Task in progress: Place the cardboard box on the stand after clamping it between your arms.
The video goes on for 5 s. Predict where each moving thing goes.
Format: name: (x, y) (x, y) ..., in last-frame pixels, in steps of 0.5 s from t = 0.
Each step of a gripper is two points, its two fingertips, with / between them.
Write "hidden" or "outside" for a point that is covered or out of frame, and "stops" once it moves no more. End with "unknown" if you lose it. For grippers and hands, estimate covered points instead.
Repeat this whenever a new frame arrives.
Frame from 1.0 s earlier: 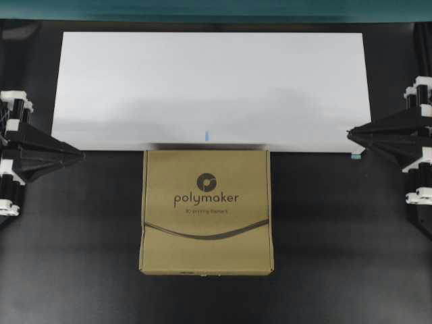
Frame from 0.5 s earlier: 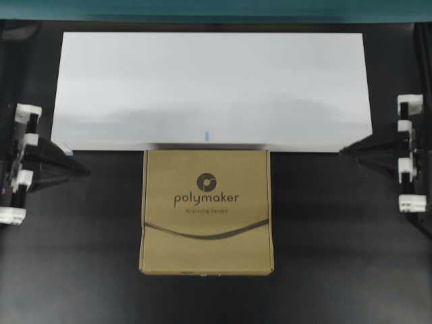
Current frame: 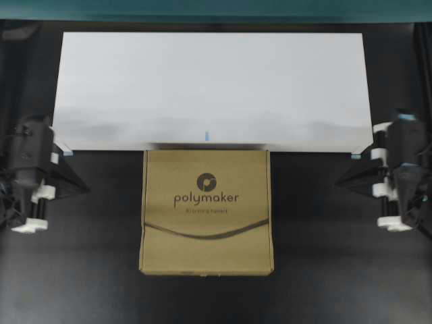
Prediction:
brown cardboard box: (207, 213) (207, 213) (207, 213) (204, 213) (203, 213) (205, 203) (207, 187) (210, 170) (211, 137) (205, 106) (205, 98)
robot's left gripper: (96, 185)/(95, 191) (113, 177)/(110, 215) (135, 188)/(133, 224) (152, 192)/(150, 228) (158, 193)/(155, 228) (159, 183)/(157, 220) (149, 145)/(151, 186) (158, 140)/(157, 180) (159, 104)/(161, 143) (150, 78)/(156, 115) (156, 61)/(160, 98)
robot's right gripper: (333, 191)/(333, 184) (317, 224)/(315, 185) (288, 233)/(286, 194) (261, 239)/(259, 200) (257, 240)/(255, 200) (263, 237)/(261, 196) (277, 218)/(275, 171) (271, 204)/(269, 159) (265, 172)/(265, 129) (256, 138)/(257, 96) (254, 120)/(255, 80)

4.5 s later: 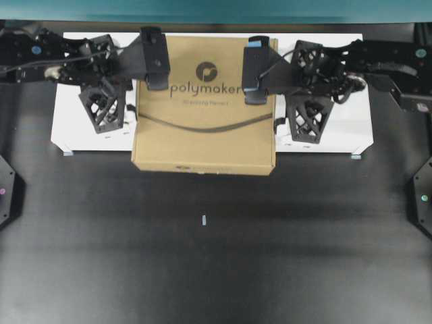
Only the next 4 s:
brown cardboard box: (205, 106) (205, 98) (205, 90) (205, 83) (204, 78) (203, 80) (201, 89) stops
robot's left gripper: (150, 78)/(156, 115) (156, 61)/(160, 98) (155, 54)/(158, 91) (155, 51)/(157, 88) (153, 49)/(156, 86) (149, 49)/(152, 86) (140, 47)/(144, 84) (128, 41)/(131, 80) (133, 61)/(139, 107)
robot's right gripper: (256, 139)/(257, 97) (253, 120)/(255, 80) (252, 117)/(253, 77) (252, 110)/(254, 70) (252, 104)/(254, 63) (254, 103)/(256, 62) (259, 101)/(262, 60) (268, 95)/(274, 53) (275, 94)/(289, 50)

